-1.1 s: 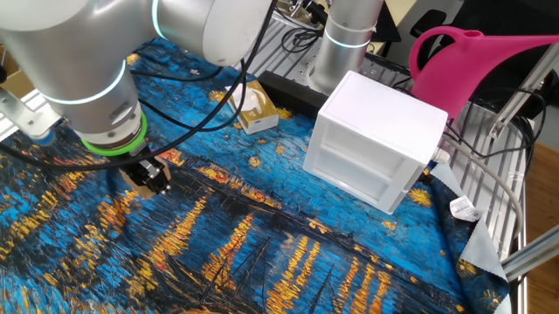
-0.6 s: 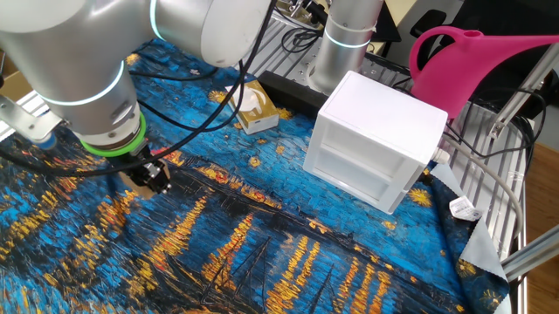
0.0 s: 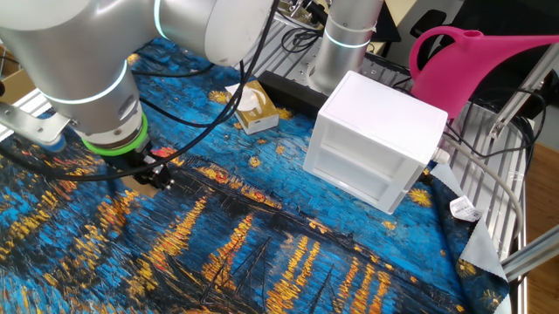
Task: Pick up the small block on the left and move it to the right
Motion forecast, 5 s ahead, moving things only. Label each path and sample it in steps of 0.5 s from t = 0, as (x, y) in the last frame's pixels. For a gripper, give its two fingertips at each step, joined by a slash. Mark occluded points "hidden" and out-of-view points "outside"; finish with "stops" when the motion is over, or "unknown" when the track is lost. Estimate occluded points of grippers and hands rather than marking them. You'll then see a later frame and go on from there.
small brown block: (145, 176) (145, 176) (154, 179) (169, 181) (182, 180) (195, 178) (210, 177) (218, 179) (226, 187) (234, 197) (242, 207)
gripper: (158, 187)/(132, 174) (158, 187)/(132, 175) (163, 189)/(137, 177) (178, 191)/(153, 178) (193, 190)/(168, 175) (204, 190)/(180, 174) (218, 189)/(195, 172) (229, 189)/(207, 171) (237, 199)/(216, 180) (243, 211)/(225, 190) (248, 224)/(231, 201)

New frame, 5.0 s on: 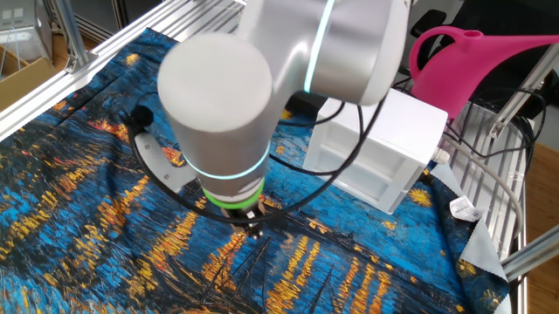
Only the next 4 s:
small brown block: (242, 207) (244, 214) (242, 226) (238, 236) (236, 237) (220, 243) (211, 246) stops
gripper: (249, 226)/(232, 202) (253, 234)/(238, 209) (251, 244)/(236, 218) (244, 253)/(230, 227) stops

